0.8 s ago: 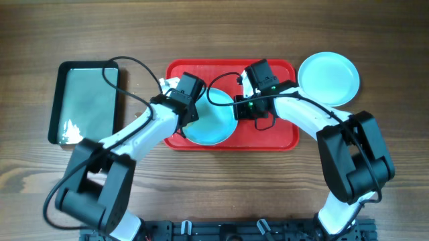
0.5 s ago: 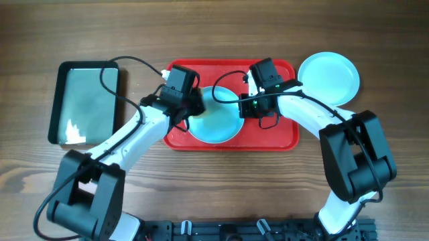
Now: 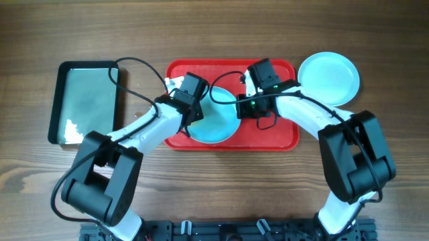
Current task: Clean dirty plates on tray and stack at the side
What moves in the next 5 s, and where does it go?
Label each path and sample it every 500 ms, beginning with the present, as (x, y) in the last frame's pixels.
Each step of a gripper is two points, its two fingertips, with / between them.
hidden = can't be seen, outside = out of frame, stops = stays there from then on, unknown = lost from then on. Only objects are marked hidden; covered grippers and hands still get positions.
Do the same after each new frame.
light blue plate: (212, 114) (215, 111) (208, 72) (199, 50) (212, 53) (248, 62) (293, 71) (329, 78) stops
green and yellow sponge: (194, 116) hidden (90, 108) (92, 108) (92, 108) (93, 107) (93, 106) (93, 106) (90, 104) (88, 103) (86, 102)
robot's left gripper: (184, 112)/(184, 112) (134, 89)/(134, 89) (77, 106)/(77, 106) (84, 109)/(84, 109) (84, 109)/(84, 109) (84, 109)/(84, 109) (85, 109)/(85, 109) (86, 98)/(86, 98) (75, 106)/(86, 87) (71, 95)/(87, 66) (76, 109)/(93, 80)
robot's right gripper: (240, 112)/(240, 112) (244, 105)/(245, 105) (225, 53)/(226, 53) (198, 35)/(198, 35) (232, 61)/(232, 61) (283, 50)/(283, 50) (367, 76)/(367, 76) (343, 54)/(370, 68) (284, 77)/(312, 80) (275, 95)/(308, 89) (289, 134)/(324, 121)

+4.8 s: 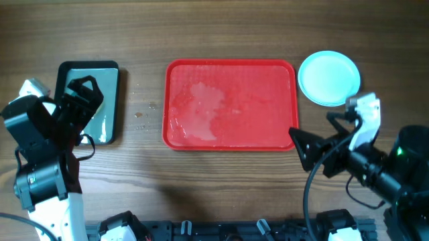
robot's left gripper: (75, 108)/(92, 80) (78, 109)/(95, 80) (83, 111)/(99, 82) (84, 111)/(100, 82) (84, 111)/(100, 82) (84, 111)/(100, 82) (89, 121)/(105, 92) (108, 126)/(141, 120) (107, 130)/(139, 125) stops
robot's right gripper: (290, 130)/(326, 116) (289, 133)/(324, 121) (290, 117)/(326, 105) (301, 123)/(338, 115) (315, 121)/(352, 122) (318, 121)/(356, 122) stops

